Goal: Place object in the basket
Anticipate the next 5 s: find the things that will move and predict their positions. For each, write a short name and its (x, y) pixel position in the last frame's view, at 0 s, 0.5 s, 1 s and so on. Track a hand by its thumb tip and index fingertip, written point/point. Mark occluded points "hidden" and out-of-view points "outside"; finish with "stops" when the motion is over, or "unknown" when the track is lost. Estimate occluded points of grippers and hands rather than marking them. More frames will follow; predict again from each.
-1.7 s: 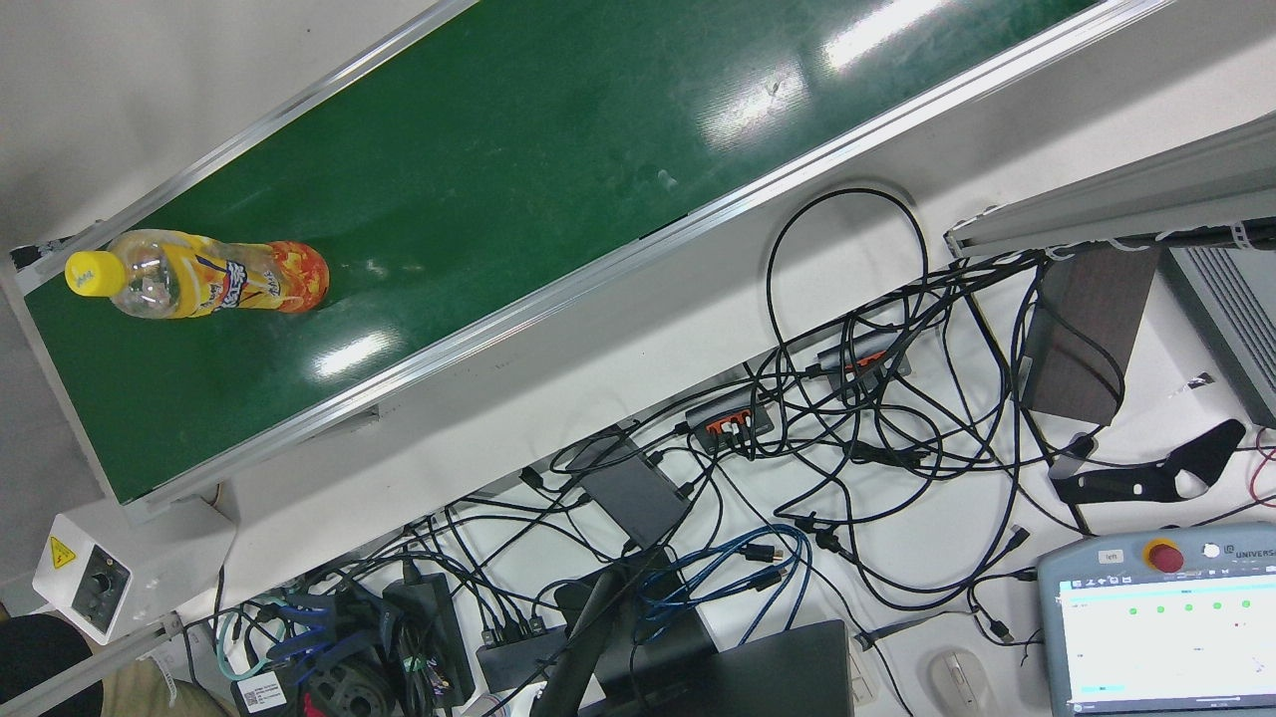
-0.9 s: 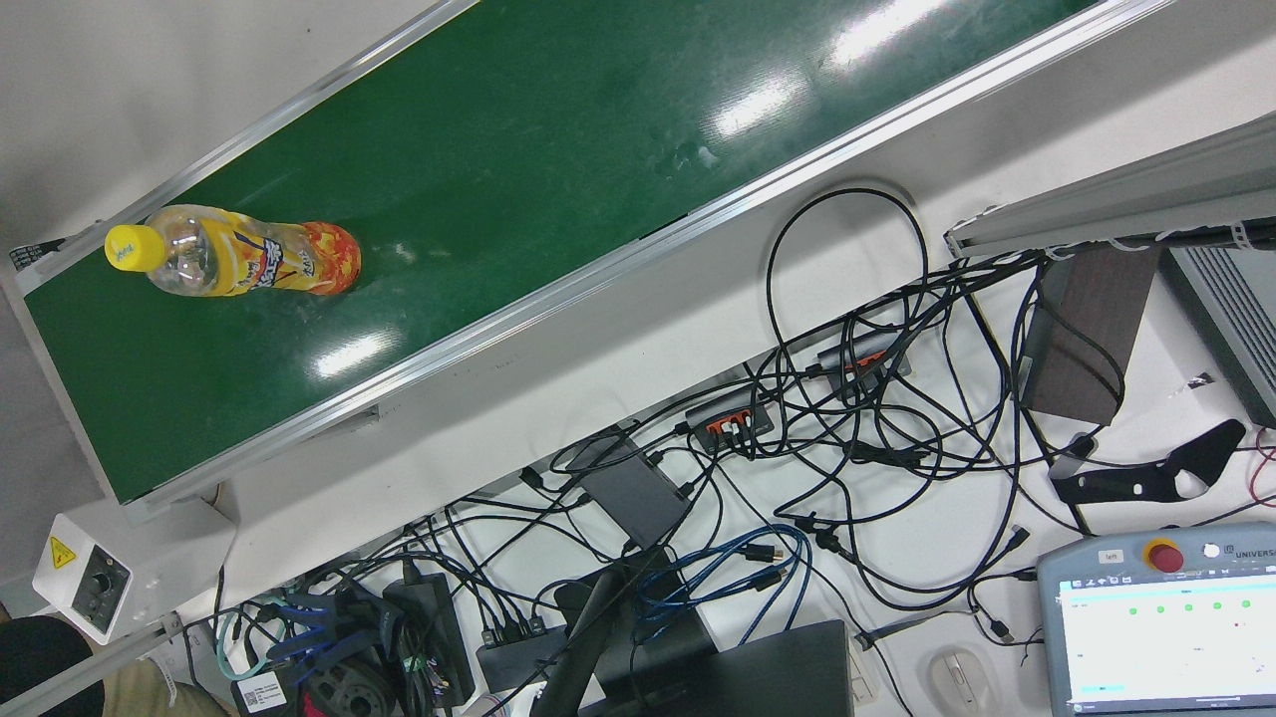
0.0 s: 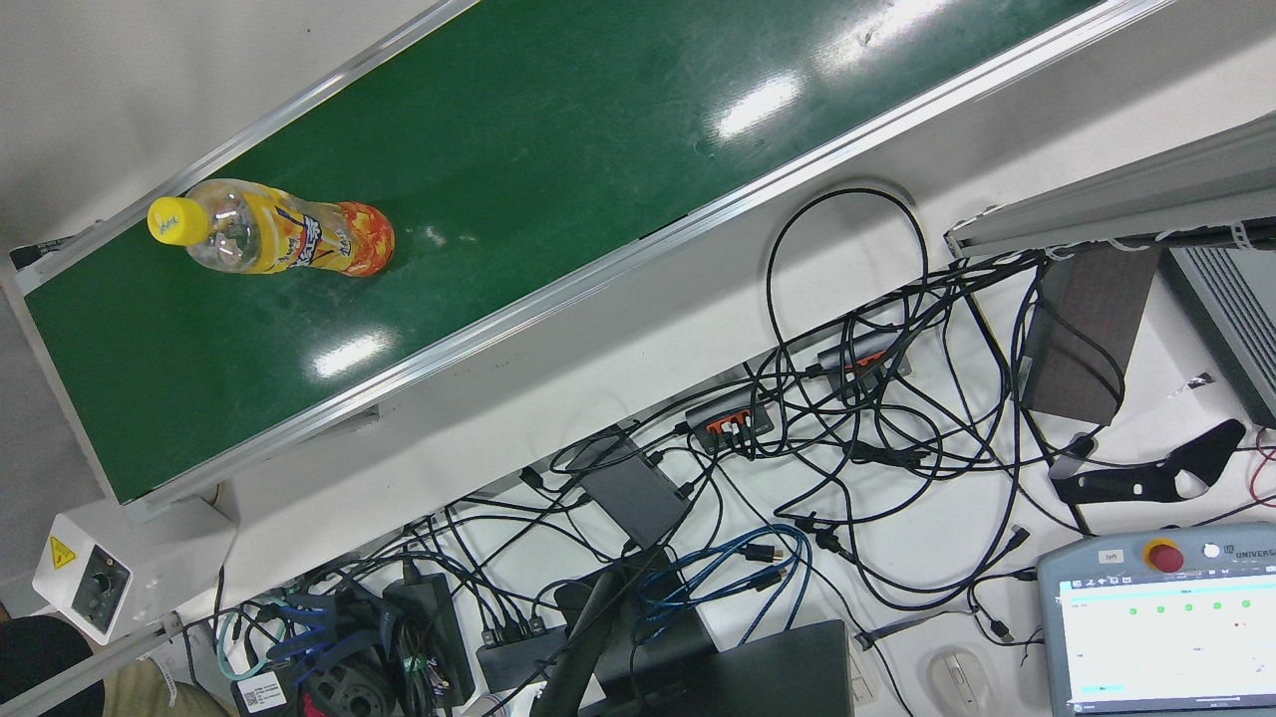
iced tea bottle with yellow cap: (277, 231) (299, 217) (320, 202) (344, 188) (368, 173) (390, 158) (417, 141) (445, 124) (472, 109) (497, 94) (525, 78)

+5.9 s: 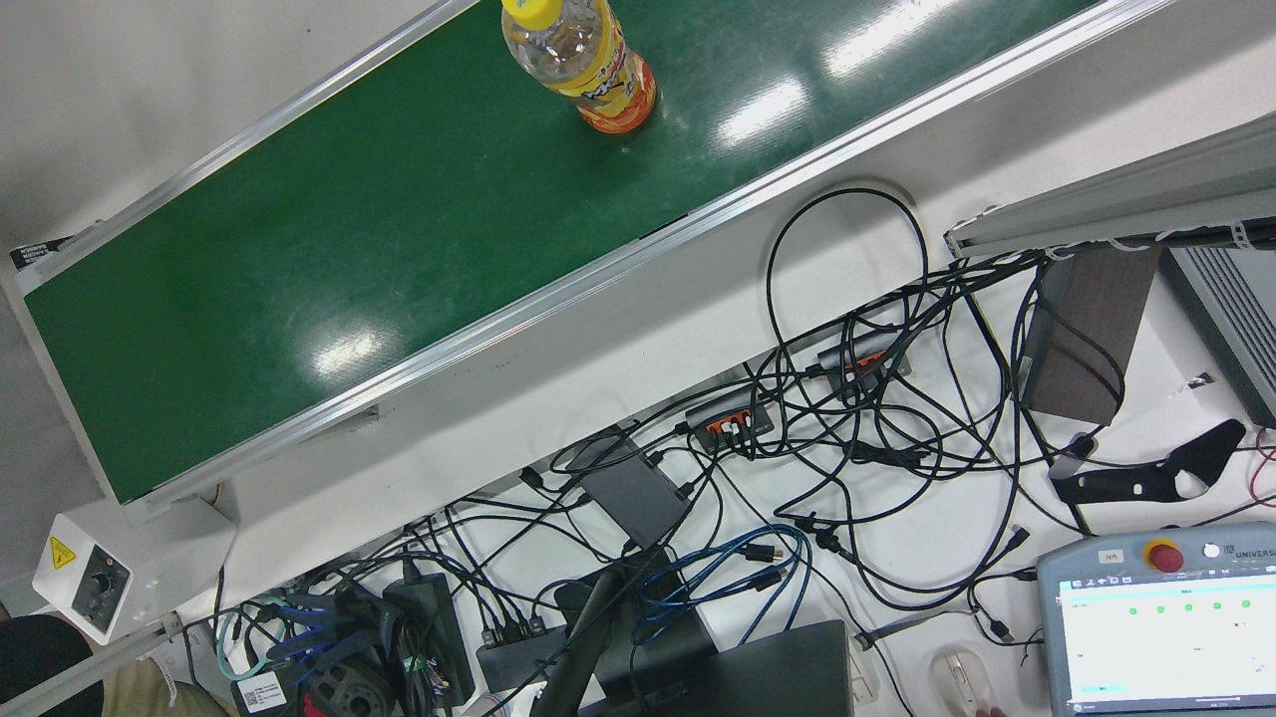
iced tea bottle with yellow cap: (576, 48) (606, 33) (638, 18) (674, 7) (709, 3) (743, 0) (774, 0) (802, 0) (829, 0) hidden hidden
human hand: (947, 715)/(981, 709) (938, 705)/(961, 688) (932, 697)/(949, 672) (935, 697)/(954, 669) (935, 697)/(957, 676) (935, 697)/(956, 680) (935, 699)/(945, 678) (935, 700)/(943, 678) (935, 701)/(943, 679) (936, 705)/(943, 682) outside

